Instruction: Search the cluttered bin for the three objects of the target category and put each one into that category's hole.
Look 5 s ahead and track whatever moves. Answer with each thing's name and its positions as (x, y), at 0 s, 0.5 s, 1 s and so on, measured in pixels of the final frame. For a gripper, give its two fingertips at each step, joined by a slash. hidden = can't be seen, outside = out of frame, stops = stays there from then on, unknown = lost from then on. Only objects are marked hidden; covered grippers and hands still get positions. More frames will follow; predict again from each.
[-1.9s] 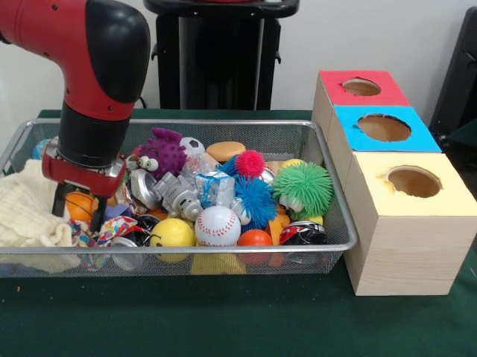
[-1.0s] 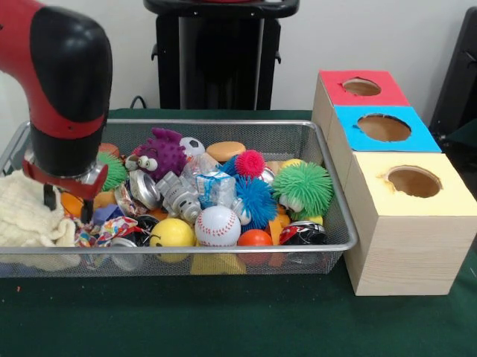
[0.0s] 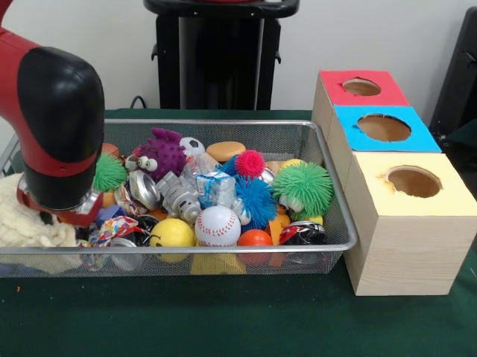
gripper: (73, 242)/(46, 233) (74, 247)/(48, 237) (82, 254)/(55, 242) (82, 253)/(55, 240) (86, 254)/(58, 242) (90, 252)/(63, 239) (98, 250)/(70, 236) (98, 248)/(71, 234) (96, 247)/(69, 232) (94, 246)/(67, 231) (88, 246)/(60, 231)

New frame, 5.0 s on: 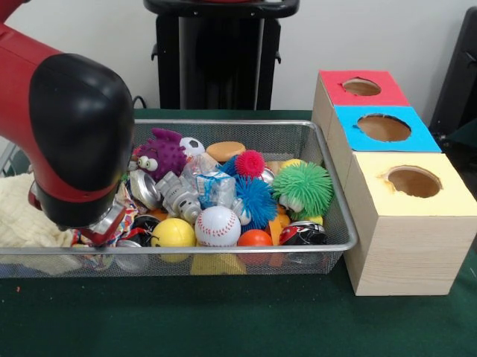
gripper: (88, 246)/(61, 231) (85, 247)/(58, 232) (86, 248)/(58, 232) (93, 251)/(67, 236) (98, 251)/(73, 234) (93, 253)/(79, 243) (88, 253)/(88, 253) (85, 250)/(85, 250) (40, 233)/(40, 233) (24, 221)/(24, 221) (47, 209)/(47, 209)

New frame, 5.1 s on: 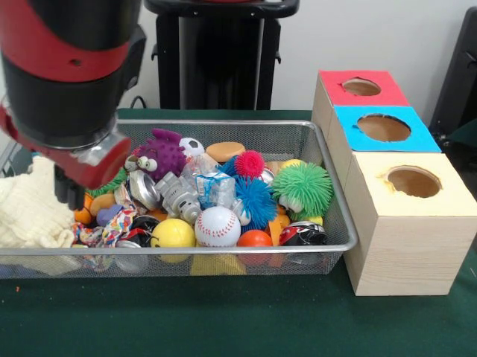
gripper: (64, 200)/(64, 200) (93, 199)/(93, 199) (83, 223)/(83, 223) (81, 233)/(81, 233) (105, 249)/(74, 229) (109, 250)/(77, 230) (137, 253)/(104, 234) (159, 233)/(127, 214) (142, 221)/(110, 202) (114, 228)/(84, 208) (103, 242)/(73, 222)

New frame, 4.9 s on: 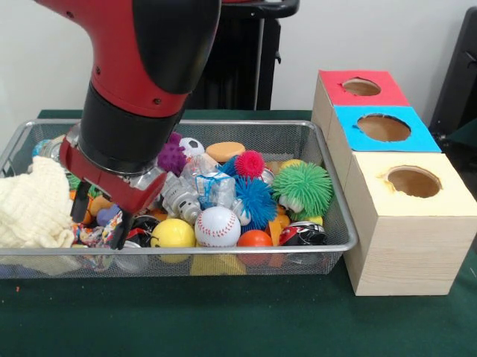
gripper: (104, 240)/(74, 221) (106, 246)/(77, 227) (126, 238)/(99, 220) (136, 224)/(109, 207) (110, 226)/(85, 208) (101, 223)/(77, 205) (101, 223)/(77, 206) (95, 235)/(70, 217) (98, 239)/(73, 221) (131, 234)/(106, 217) (149, 206)/(125, 189)

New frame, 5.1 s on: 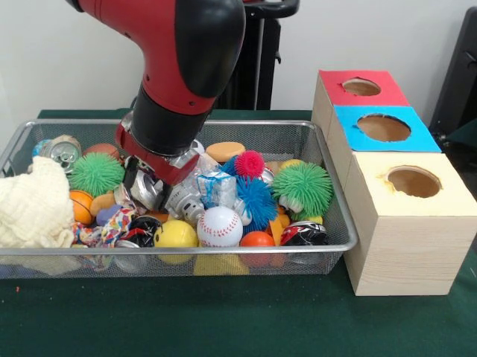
small orange basketball: (78, 208) (77, 207) (75, 206) stops
multicolored wrapper: (104, 237) (104, 237) (103, 238) (102, 238) (102, 238) (100, 239) (98, 239) (94, 240) (89, 242) (89, 243) (90, 249)
purple-blue block: (110, 217) (108, 217) (105, 219) (101, 225) (102, 224) (105, 222) (101, 222) (92, 225) (76, 230) (72, 232) (73, 238)
tan toy bun: (104, 204) (102, 204) (97, 207) (92, 213) (92, 214) (91, 216) (89, 216) (94, 211) (92, 216) (90, 218) (93, 220)
crushed silver can: (139, 192) (138, 192) (131, 193) (122, 197) (123, 199) (124, 201) (123, 201) (128, 199) (136, 197) stops
gripper: (148, 204)/(125, 187) (149, 195)/(127, 179) (130, 205)/(109, 188) (120, 223)/(99, 206) (122, 226)/(101, 210) (122, 234)/(100, 218) (116, 236)/(94, 221) (108, 236)/(84, 221) (92, 240)/(68, 225) (85, 240)/(60, 225) (88, 251)/(62, 236)

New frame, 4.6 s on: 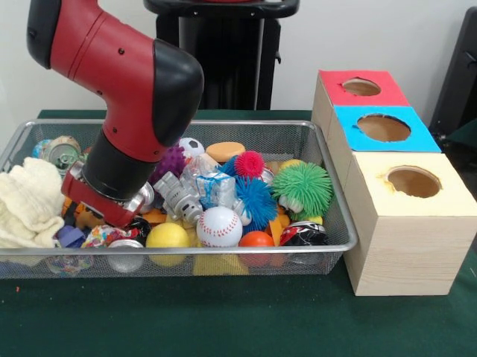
multicolored wrapper: (89, 247) (90, 249) (92, 249) (93, 247) (95, 243) stops
purple-blue block: (71, 237) (74, 238) (80, 237) (83, 235) (93, 228) (101, 225) stops
gripper: (86, 246)/(60, 231) (90, 249)/(64, 235) (98, 246)/(71, 231) (97, 240)/(70, 224) (90, 236)/(62, 218) (80, 233)/(49, 214) (78, 230)/(46, 210) (80, 236)/(48, 216) (83, 247)/(52, 229) (92, 242)/(62, 225) (99, 233)/(70, 216)

